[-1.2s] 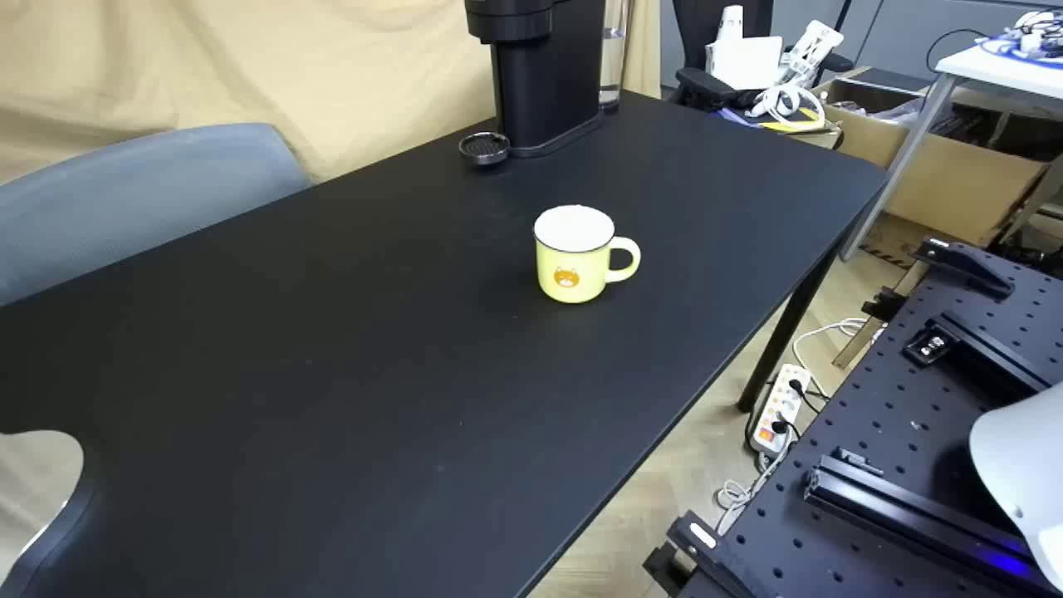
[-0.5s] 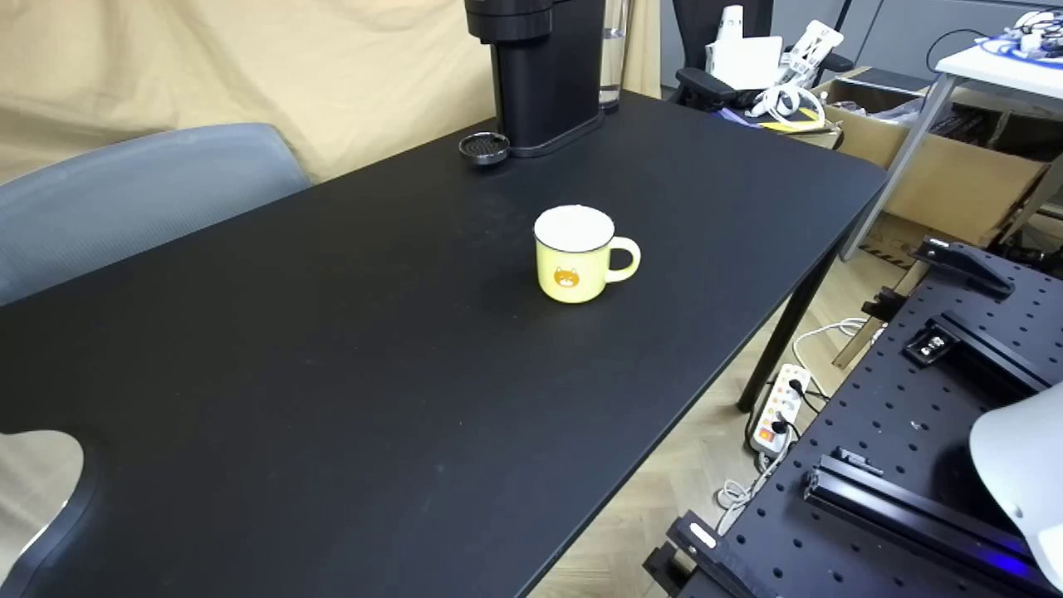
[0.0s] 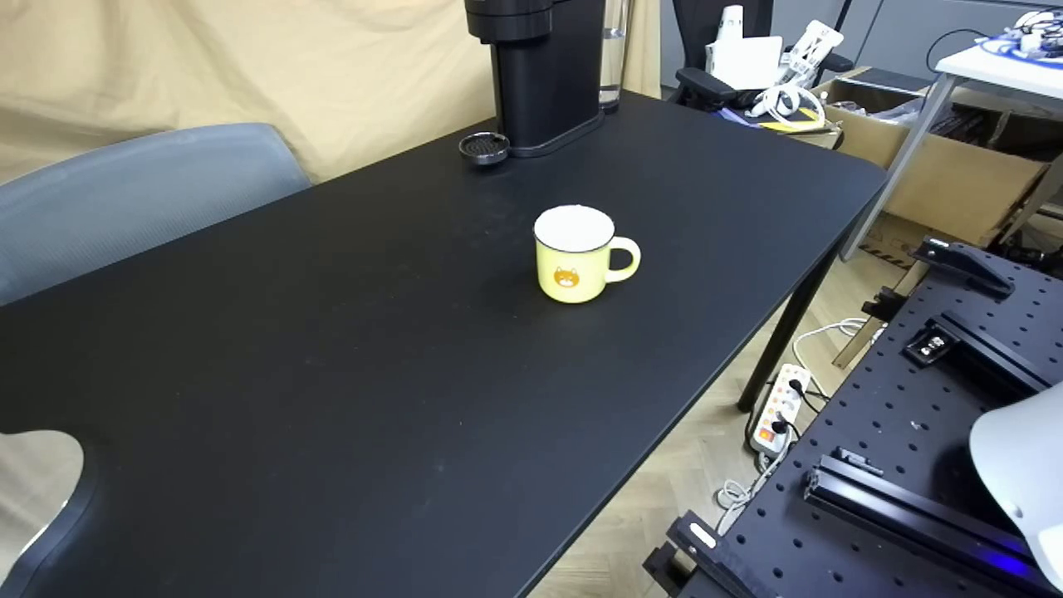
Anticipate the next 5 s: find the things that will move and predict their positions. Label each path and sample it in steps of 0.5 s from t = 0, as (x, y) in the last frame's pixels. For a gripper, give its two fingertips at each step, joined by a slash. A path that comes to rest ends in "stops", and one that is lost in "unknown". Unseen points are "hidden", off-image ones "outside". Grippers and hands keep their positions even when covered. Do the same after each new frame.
yellow mug with bear print: (580, 254) (580, 254) (580, 254) (580, 254) (580, 254) (580, 254) (580, 254) (581, 252) (586, 247) (591, 241) (577, 227)
gripper: outside outside outside/(626, 4) (682, 107)/(635, 136) (672, 145)/(627, 175) (651, 168)/(608, 198) (628, 199)/(583, 225) (611, 224)/(587, 239) (606, 239)/(601, 243) (611, 219)/(607, 223) (587, 177)/(582, 180)

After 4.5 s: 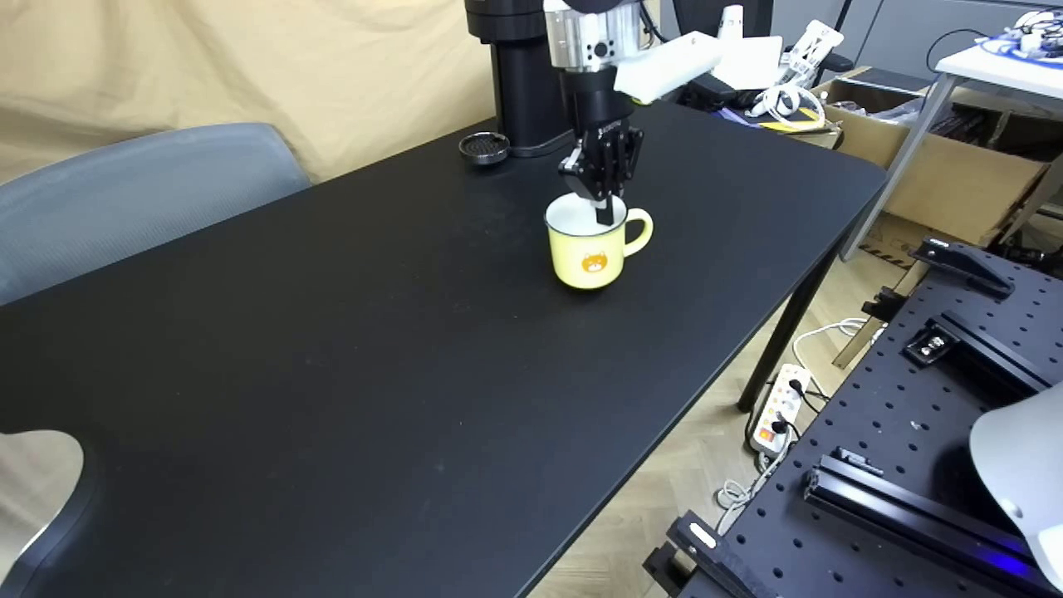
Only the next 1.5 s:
yellow mug with bear print: (591, 241) (576, 226) (561, 211) (546, 198)
gripper: (610, 216)/(606, 219) (585, 176)/(581, 179) (569, 179)/(565, 181) (562, 168)/(549, 178)

